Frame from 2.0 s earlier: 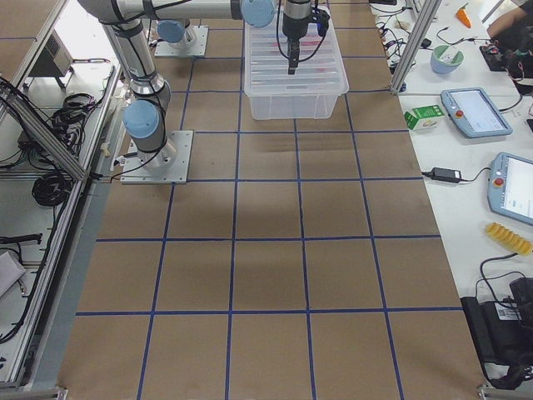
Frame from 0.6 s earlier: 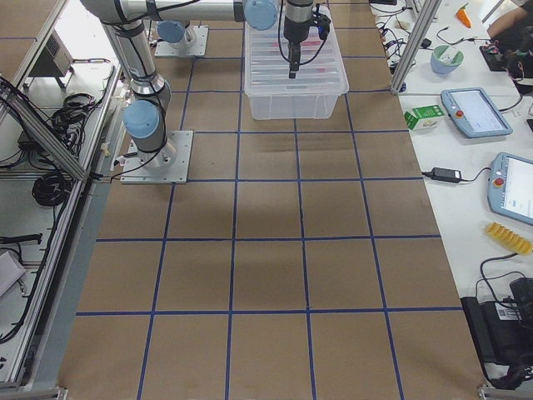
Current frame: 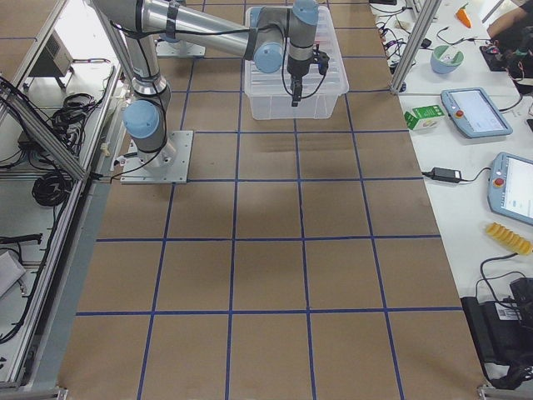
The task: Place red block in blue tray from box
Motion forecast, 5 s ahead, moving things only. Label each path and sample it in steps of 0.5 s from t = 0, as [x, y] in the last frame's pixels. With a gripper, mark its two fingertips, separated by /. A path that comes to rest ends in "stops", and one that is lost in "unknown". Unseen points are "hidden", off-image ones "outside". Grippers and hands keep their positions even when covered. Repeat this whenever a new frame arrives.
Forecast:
clear plastic box lid: [294, 48] [295, 55] [296, 61] [296, 68] [296, 74] stops
black robot gripper: [295, 106]/[295, 100] [297, 115]/[297, 109] [299, 124]/[299, 118] [299, 132]/[299, 125] [298, 139]/[298, 132] [297, 132]/[297, 126] [296, 108]/[296, 102] [294, 84]/[294, 78] [294, 74]/[294, 69] stops

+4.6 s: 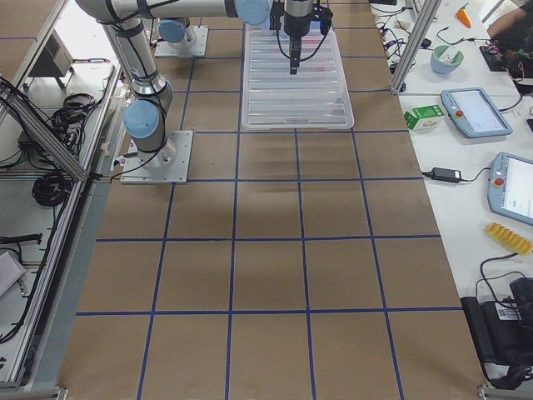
clear plastic box lid: [296, 78] [296, 78] [296, 78] [296, 78] [296, 78] [296, 78] [296, 78] [296, 78] [296, 78] [295, 72] [295, 65]
black robot gripper: [293, 74]/[293, 69] [293, 74]/[293, 69] [293, 74]/[293, 69] [293, 74]/[293, 69] [292, 74]/[292, 69] [293, 74]/[293, 69] [294, 76]/[294, 71] [296, 89]/[296, 84] [297, 133]/[299, 127] [297, 141]/[299, 135] [297, 134]/[299, 128]

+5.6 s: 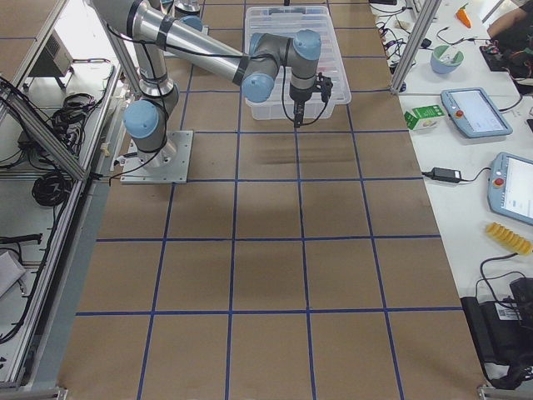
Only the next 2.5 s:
black robot gripper: [297, 127]/[298, 121] [301, 110]/[302, 104] [305, 94]/[305, 88] [302, 80]/[303, 74] [299, 70]/[300, 65] [298, 70]/[299, 65]

